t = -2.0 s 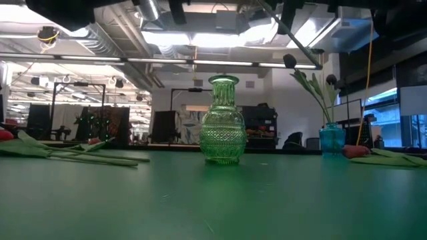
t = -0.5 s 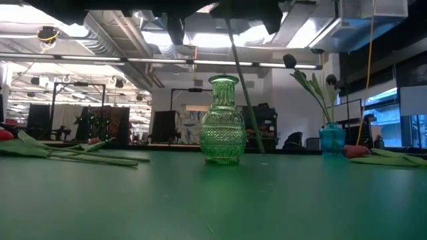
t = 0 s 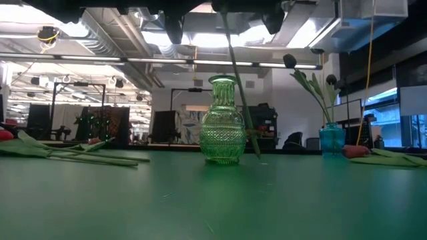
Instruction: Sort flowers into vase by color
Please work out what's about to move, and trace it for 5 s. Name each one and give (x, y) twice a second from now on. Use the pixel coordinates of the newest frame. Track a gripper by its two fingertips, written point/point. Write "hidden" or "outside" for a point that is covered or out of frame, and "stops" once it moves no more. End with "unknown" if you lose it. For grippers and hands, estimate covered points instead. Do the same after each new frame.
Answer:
black tulip: (235, 65) (265, 41) (334, 40) (332, 55) (332, 61) (340, 63) (343, 65) (341, 75) (343, 90) (345, 92) (346, 93)
robot's left gripper: outside outside outside outside outside (180, 7)/outside (179, 4)/outside (180, 4)/outside (180, 6)/outside (175, 2)/outside (172, 13)/(170, 2)
robot's right gripper: (214, 1)/(215, 6) outside (332, 12)/(333, 12) (319, 50)/(320, 50) (332, 57)/(333, 57) (339, 51)/(340, 51) (343, 53)/(343, 53) (340, 68)/(340, 69) (334, 91)/(336, 92) (333, 86)/(349, 90) (358, 80)/(373, 88)

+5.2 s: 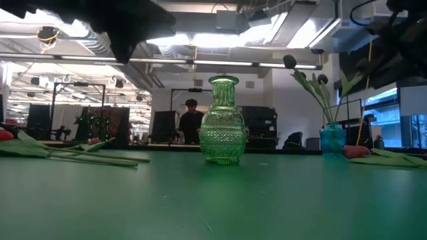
red tulip: (388, 158) (388, 158) (388, 158) (388, 158) (381, 153) (343, 114) (279, 29) (234, 11) (222, 31) (224, 43) (228, 51)
robot's left gripper: (173, 31)/(172, 21) (171, 70)/(172, 62) (180, 74)/(182, 68) (175, 68)/(177, 61) (154, 51)/(153, 41) (129, 34)/(125, 21) (111, 17)/outside (115, 18)/(111, 2) (115, 19)/(110, 4) (111, 14)/outside (109, 5)/outside
robot's right gripper: (363, 79)/(374, 88) (357, 110)/(363, 118) (368, 140)/(376, 146) (363, 147)/(368, 147) (362, 164)/(369, 163) (315, 111)/(315, 111) outside outside outside outside (247, 12)/(257, 23)

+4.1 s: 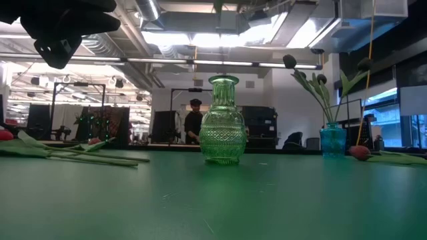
red tulip: (222, 37) (225, 45) (228, 53) (232, 61) stops
red tulip: (390, 157) (390, 157) (390, 157) (390, 157) (390, 157) (391, 158) (394, 159) (393, 113) (392, 68) (323, 54) (254, 40)
robot's left gripper: (115, 19)/(110, 3) (111, 14)/outside (108, 3)/outside (109, 7)/outside outside outside outside outside (126, 12)/outside outside outside
robot's right gripper: outside outside (249, 14)/(260, 23) (317, 53)/(325, 55) (378, 135)/(390, 132) (359, 151)/(370, 148) (377, 164)/(389, 162) (374, 151)/(376, 151) outside outside outside

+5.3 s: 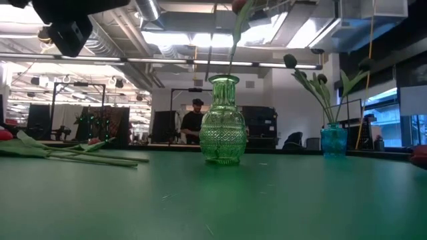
red tulip: (212, 32) (223, 34) (228, 38) (223, 47) (217, 55) (233, 55) (236, 56) stops
red tulip: (420, 156) (420, 156) (420, 156) (420, 156) (420, 156) (420, 156) (420, 156) (413, 138) (405, 121) (355, 35) hidden
robot's right gripper: outside outside outside outside outside/(245, 14) outside/(309, 8) (410, 41)/(414, 53) outside outside (329, 7)/(329, 8) outside

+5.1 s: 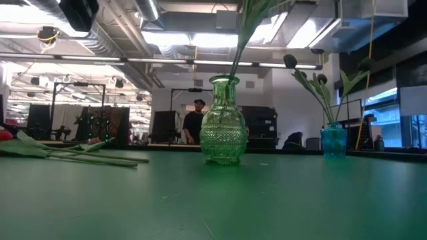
red tulip: hidden (220, 23) (221, 30) (223, 41) (222, 47) (229, 49) (228, 49) (216, 54) stops
robot's left gripper: outside outside outside outside (112, 47)/(113, 36) (73, 108)/(83, 104) (67, 115)/(79, 113) (82, 112)/(94, 111) (76, 127)/(90, 127) (88, 135)/(100, 135) (80, 151)/(94, 150)
robot's right gripper: outside outside outside outside outside outside/(228, 8) outside outside outside outside outside

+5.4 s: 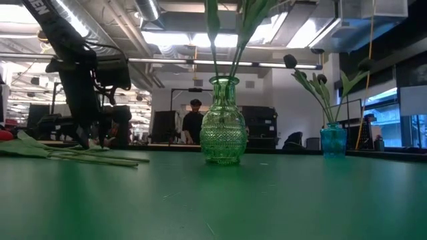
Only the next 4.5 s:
red tulip: (99, 150) (95, 149) (98, 103) (73, 18) hidden hidden hidden (244, 15) (236, 27) (226, 40)
red tulip: (50, 148) (50, 148) (35, 139) (35, 153) stops
robot's left gripper: (89, 149)/(102, 148) (96, 153)/(102, 152) (136, 90)/(136, 90) outside outside outside outside outside outside outside

